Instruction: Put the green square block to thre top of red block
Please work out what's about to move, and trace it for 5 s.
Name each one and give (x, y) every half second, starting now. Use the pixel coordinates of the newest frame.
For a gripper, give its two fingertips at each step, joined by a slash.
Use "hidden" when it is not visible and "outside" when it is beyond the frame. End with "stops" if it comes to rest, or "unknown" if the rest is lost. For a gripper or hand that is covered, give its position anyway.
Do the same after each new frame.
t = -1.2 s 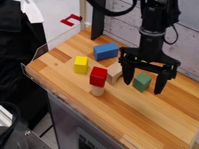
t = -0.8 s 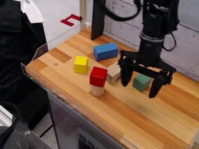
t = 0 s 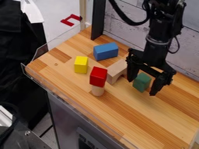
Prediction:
green cube: (142, 82) (142, 82) (142, 82) (142, 82) (143, 82) (142, 76) (135, 71) (121, 70) (107, 62) (102, 61) (99, 64)
black robot gripper: (130, 81)/(152, 95) (128, 78)/(150, 91) (129, 78)/(150, 91) (130, 80)/(149, 92) (132, 84)/(147, 93) (130, 80)/(145, 88) (123, 75)/(140, 83) (108, 76)/(127, 83) (95, 69)/(113, 75) (90, 68)/(108, 73) (88, 72)/(105, 76)

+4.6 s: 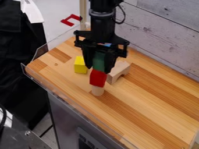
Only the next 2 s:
green cube: (100, 61) (98, 65) (99, 67) stops
black robot gripper: (89, 68)/(107, 73) (87, 72)/(105, 77) (84, 74)/(107, 80) (86, 64)/(114, 72) (104, 52)/(134, 62)

